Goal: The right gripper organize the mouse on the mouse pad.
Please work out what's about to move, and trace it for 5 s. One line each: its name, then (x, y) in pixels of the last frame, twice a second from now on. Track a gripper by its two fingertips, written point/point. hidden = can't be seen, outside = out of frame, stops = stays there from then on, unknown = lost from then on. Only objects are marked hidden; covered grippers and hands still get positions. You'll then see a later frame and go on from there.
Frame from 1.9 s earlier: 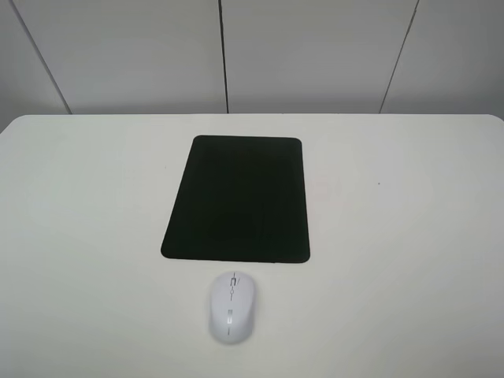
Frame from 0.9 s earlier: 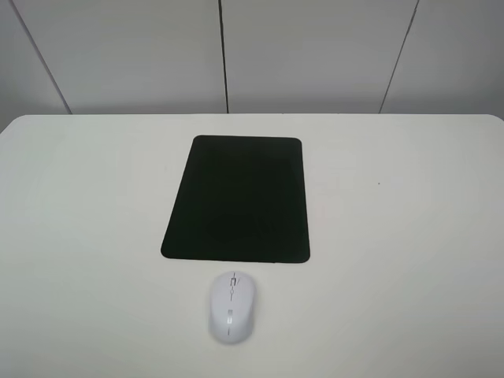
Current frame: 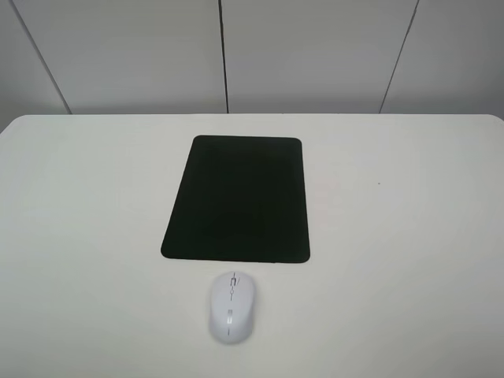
right gripper: outside outside outside outside (418, 227)/(495, 228) (351, 250)/(433, 246) (266, 275)/(351, 264) (196, 290)/(281, 276) (188, 295)/(270, 283) (191, 295)/(271, 285) (195, 302)/(273, 292)

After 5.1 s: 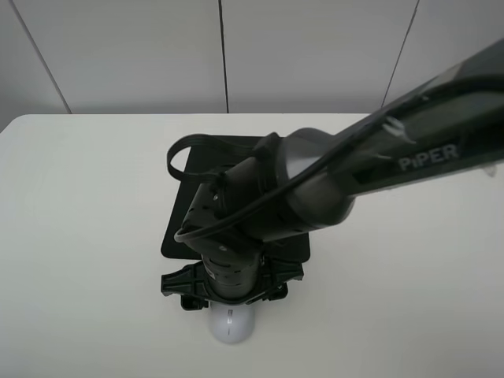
white computer mouse: (232, 307) (232, 307) (238, 306) (238, 307) (239, 307) (237, 250) (253, 201) (257, 178) (242, 170) (244, 173) (245, 177)
right gripper: (196, 303)/(273, 293) (198, 306)/(273, 298) (214, 306)/(261, 301) (214, 306)/(261, 301) (216, 306)/(263, 301) (213, 251)/(260, 244) (232, 202)/(275, 195) (237, 179)/(276, 173) (224, 171)/(259, 166) (225, 174)/(260, 170) (227, 178)/(262, 173)

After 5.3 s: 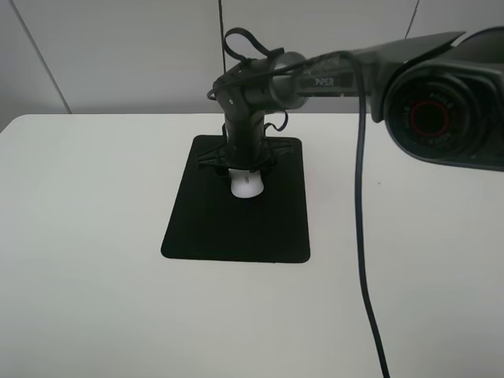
right gripper: (228, 180)/(262, 175) (226, 176)/(266, 170) (225, 167)/(271, 158) (250, 152)/(294, 141) (325, 165)/(374, 162) (442, 198)/(500, 206) outside outside outside outside outside

